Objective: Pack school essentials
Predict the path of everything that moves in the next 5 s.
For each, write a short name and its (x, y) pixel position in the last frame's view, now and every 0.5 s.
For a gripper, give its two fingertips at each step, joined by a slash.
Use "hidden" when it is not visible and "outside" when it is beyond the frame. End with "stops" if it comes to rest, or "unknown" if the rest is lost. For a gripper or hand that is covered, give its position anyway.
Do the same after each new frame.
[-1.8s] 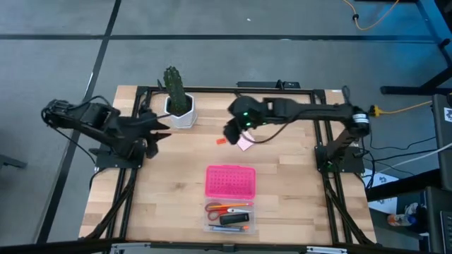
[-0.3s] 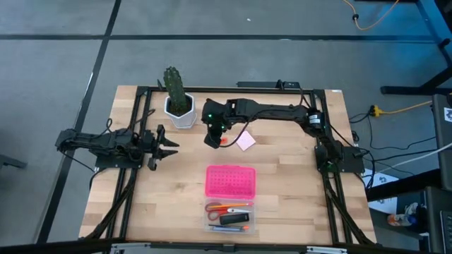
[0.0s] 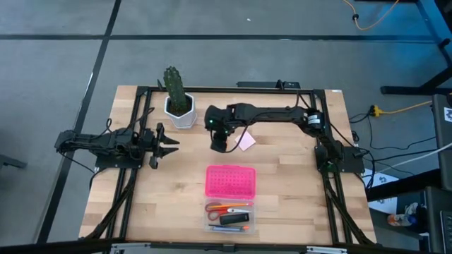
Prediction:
robot's right gripper: (215, 138)/(216, 133) (224, 145)/(224, 140) (219, 145)/(222, 137) (217, 146)/(218, 135) (220, 147)/(220, 136) (221, 149)/(222, 144) (220, 147)/(221, 144) (222, 149)/(223, 147) (223, 159)/(224, 157) (230, 188)/(230, 186) (236, 205)/(236, 202)

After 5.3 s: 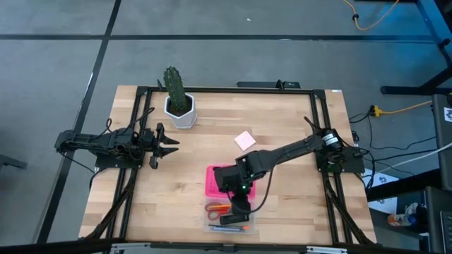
robot's right gripper: (236, 207)/(236, 201) (237, 199)/(238, 191) (241, 142)/(244, 136) (242, 126)/(245, 120) (235, 140)/(241, 129) (239, 149)/(241, 135) (236, 148)/(243, 136) (238, 151)/(247, 140) (238, 148)/(246, 139) (240, 144)/(245, 139) (243, 141)/(245, 139)

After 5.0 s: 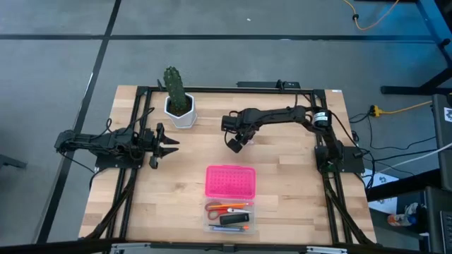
pink sticky note pad: (244, 138) hidden hidden hidden (220, 217) stops
robot's right gripper: (243, 141)/(245, 139) (246, 144)/(247, 143) (245, 177)/(245, 175) (231, 215)/(230, 213) (224, 216)/(222, 215) (227, 214)/(224, 211) (231, 220)/(225, 214) (235, 221)/(225, 211) (235, 211)/(230, 200) (231, 213)/(226, 202) (228, 213)/(224, 202)

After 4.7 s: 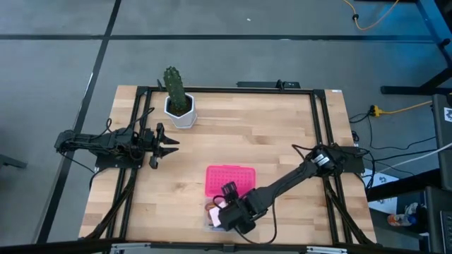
robot's right gripper: (233, 211)/(228, 201) (225, 215)/(221, 204) (221, 216)/(217, 205) (220, 215)/(217, 204) (229, 219)/(227, 207) (227, 225)/(225, 213) (223, 226)/(221, 215) (219, 223)/(218, 212) (218, 220)/(217, 209) (216, 214)/(216, 203) (218, 212)/(218, 210)

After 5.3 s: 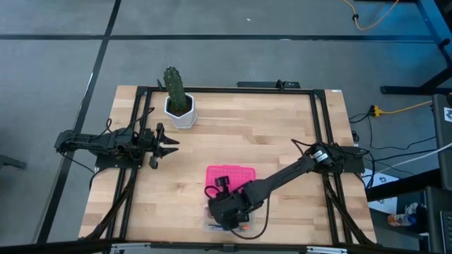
pink sticky note pad: (215, 214) (216, 217) (217, 220) (218, 223) (216, 222) (215, 221) (215, 217) stops
robot's right gripper: (216, 204)/(215, 203) (214, 213)/(213, 212) (220, 226)/(219, 225) (217, 222)/(216, 222) (212, 218)/(211, 218) (211, 216)/(209, 216) (215, 210)/(209, 210) (227, 198)/(220, 198) (249, 202)/(246, 195) (266, 198)/(264, 190) (278, 193)/(276, 184)

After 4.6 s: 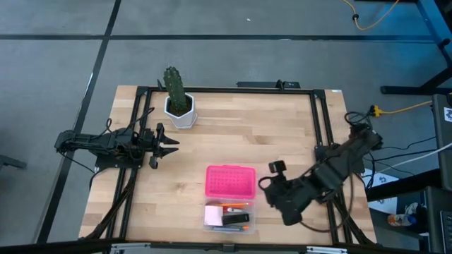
robot's right gripper: (269, 198)/(267, 190) (282, 191)/(280, 182) (294, 182)/(293, 174) (296, 180)/(294, 172) (287, 167)/(286, 160) (287, 169)/(285, 162) (289, 165)/(286, 159) (287, 162)/(285, 155) stops

